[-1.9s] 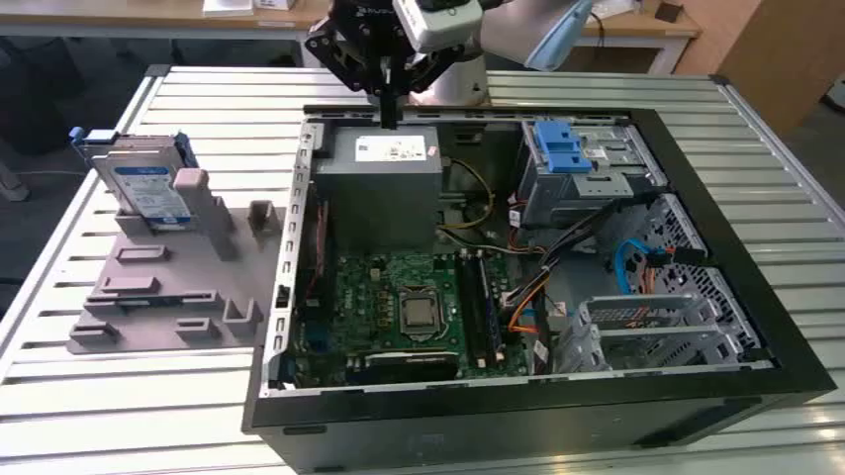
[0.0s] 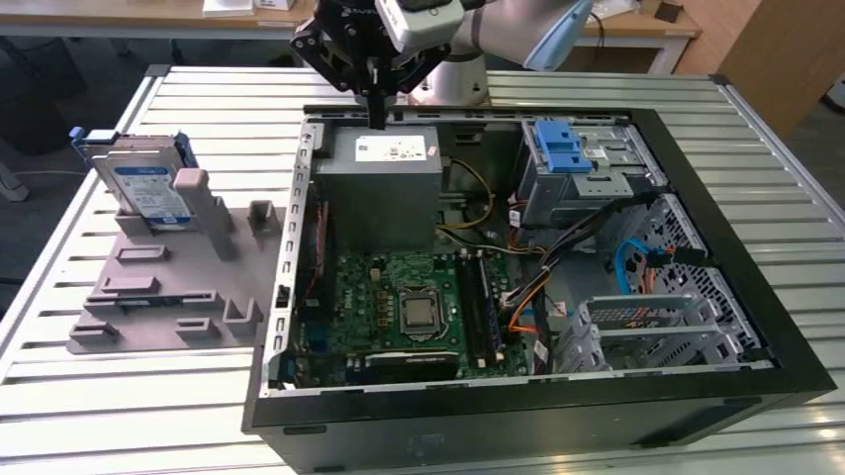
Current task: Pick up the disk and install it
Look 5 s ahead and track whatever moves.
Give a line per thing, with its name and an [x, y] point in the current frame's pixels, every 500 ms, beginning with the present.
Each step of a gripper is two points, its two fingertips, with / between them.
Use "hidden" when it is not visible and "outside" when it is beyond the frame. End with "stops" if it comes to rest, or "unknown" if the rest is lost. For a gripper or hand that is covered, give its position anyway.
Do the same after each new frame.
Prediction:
gripper: [382, 127]/[382, 127] [378, 127]/[377, 127] [375, 127]/[374, 127] [369, 127]/[369, 127] [366, 128]/[366, 128] [363, 128]/[362, 128] [358, 128]/[358, 128] [353, 128]/[352, 128] [345, 128]/[344, 128] [332, 129]/[331, 129] [321, 129]/[320, 129]

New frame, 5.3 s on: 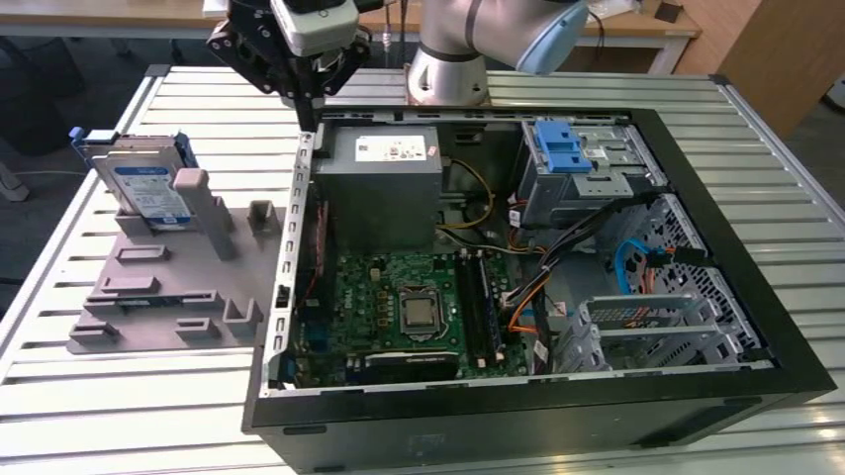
gripper: [316, 129]/[315, 129] [309, 129]/[308, 129] [303, 128]/[303, 128] [297, 128]/[297, 128] [293, 128]/[292, 128] [290, 128]/[289, 128] [286, 129]/[286, 129] [282, 129]/[281, 129] [278, 129]/[278, 129] stops

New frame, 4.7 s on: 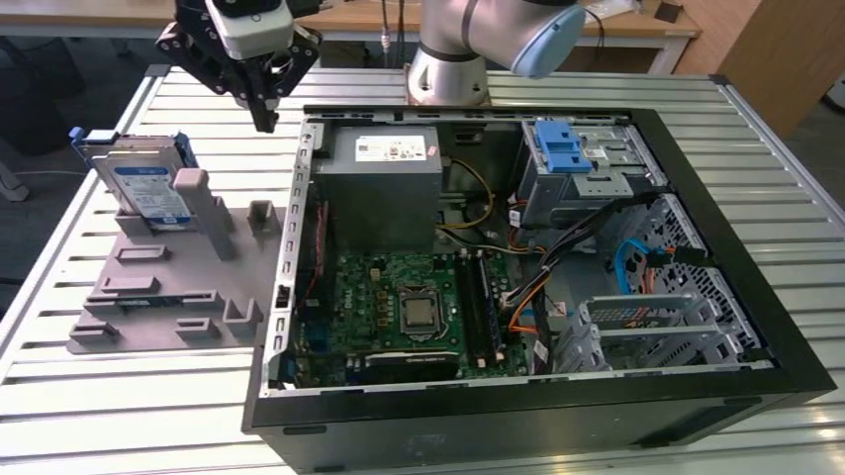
gripper: [274, 130]/[273, 130] [271, 131]/[270, 131] [267, 131]/[267, 131] [264, 131]/[264, 131] [260, 131]/[260, 131] [256, 130]/[255, 130] [251, 130]/[250, 130] [246, 129]/[246, 129] [242, 129]/[241, 129] [237, 129]/[237, 129] [232, 128]/[232, 128]

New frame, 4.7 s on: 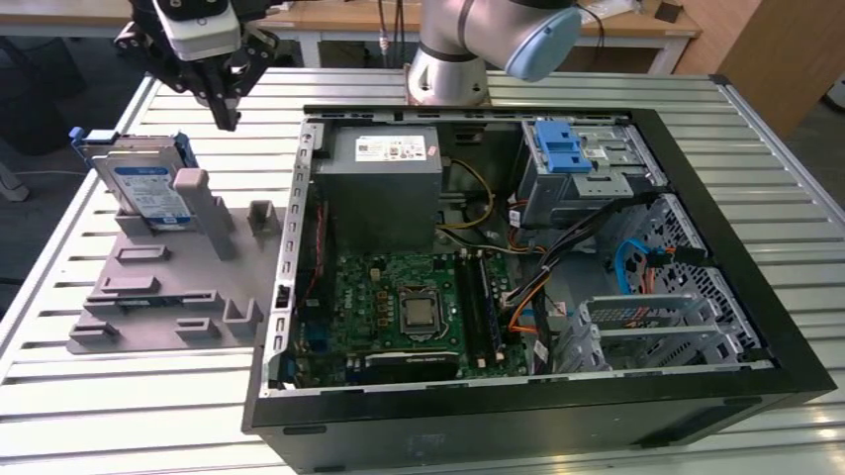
gripper: [235, 129]/[235, 129] [230, 128]/[230, 128] [225, 128]/[225, 128] [220, 127]/[220, 127] [215, 127]/[215, 127] [211, 126]/[210, 126] [206, 126]/[205, 126] [200, 126]/[200, 126] [194, 126]/[193, 126] [187, 126]/[186, 126] [180, 126]/[180, 126]

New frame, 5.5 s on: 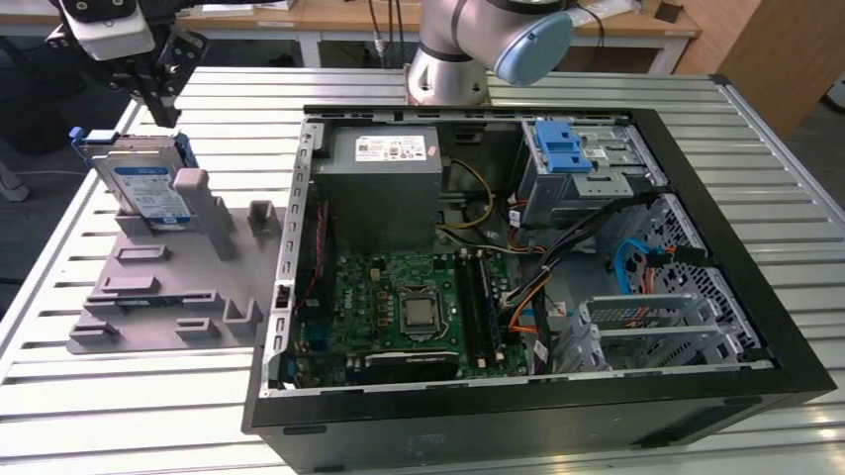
gripper: [174, 126]/[174, 126] [167, 127]/[167, 127] [167, 128]/[167, 128] [167, 128]/[167, 128] [163, 126]/[163, 126] [158, 126]/[157, 126] [151, 126]/[150, 126] [144, 127]/[144, 127] [139, 127]/[138, 127] [130, 128]/[130, 128] [123, 129]/[123, 129]

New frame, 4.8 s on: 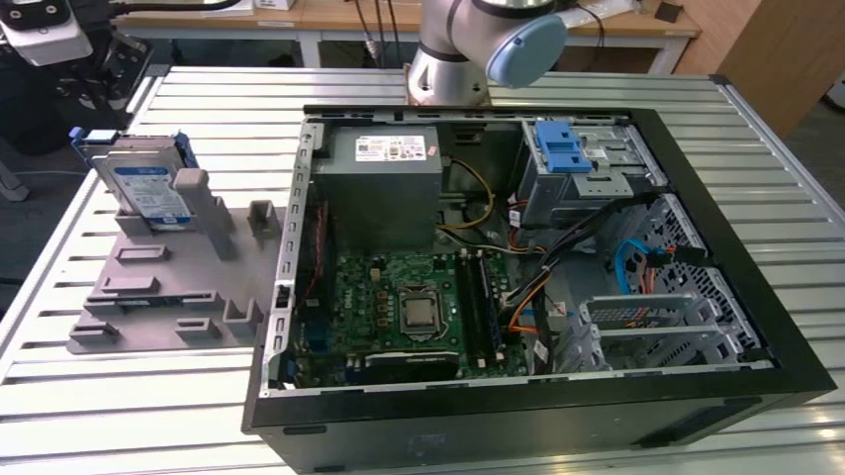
gripper: [125, 129]/[125, 129] [120, 128]/[119, 128] [115, 128]/[114, 128] [112, 129]/[112, 129] [109, 129]/[109, 129] stops

